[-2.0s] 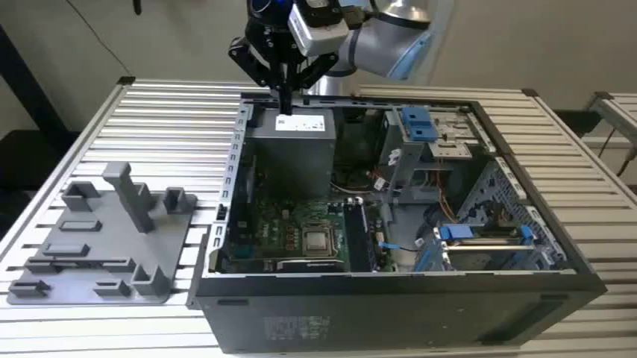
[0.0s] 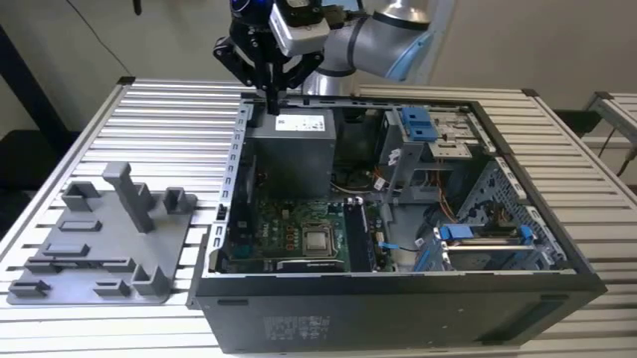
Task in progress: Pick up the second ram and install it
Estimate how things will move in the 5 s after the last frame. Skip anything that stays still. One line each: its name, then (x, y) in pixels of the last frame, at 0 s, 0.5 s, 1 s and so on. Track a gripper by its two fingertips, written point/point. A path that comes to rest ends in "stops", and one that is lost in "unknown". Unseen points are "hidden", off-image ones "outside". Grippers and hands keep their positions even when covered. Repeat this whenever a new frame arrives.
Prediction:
gripper: (273, 110)/(272, 110) (262, 110)/(261, 110) (253, 111)/(252, 111) (246, 111)/(246, 111) (241, 111)/(241, 111) (235, 111)/(235, 111) (229, 111)/(228, 111) (222, 111)/(221, 111) (214, 112)/(213, 112) (205, 112)/(205, 112) (192, 113)/(192, 113)

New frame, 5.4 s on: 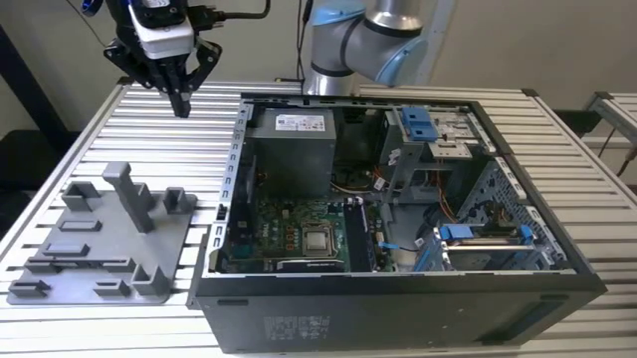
gripper: (182, 114)/(182, 114) (169, 115)/(169, 115) (156, 117)/(156, 117) (143, 119)/(142, 119) (130, 120)/(130, 120) (118, 122)/(118, 122) (105, 122)/(104, 122) (91, 122)/(91, 122) (79, 123)/(78, 123) (70, 124)/(69, 124) (69, 124)/(69, 124)

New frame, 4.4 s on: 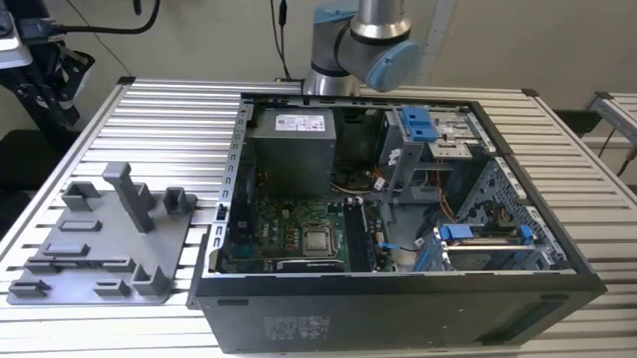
gripper: (70, 124)/(70, 124) (69, 124)/(69, 124) (66, 130)/(66, 130) (60, 142)/(60, 142) (55, 154)/(55, 154) (50, 167)/(49, 167) (48, 174)/(47, 174) stops

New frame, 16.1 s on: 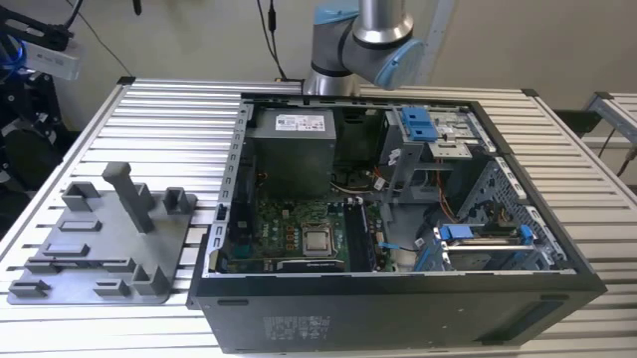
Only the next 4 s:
gripper: (53, 165)/(25, 192) (55, 169)/(27, 196) (59, 174)/(32, 201) (62, 180)/(36, 206) (65, 184)/(40, 210) (65, 184)/(40, 211) (66, 185)/(41, 212) (69, 189)/(44, 215) (71, 192)/(47, 219)

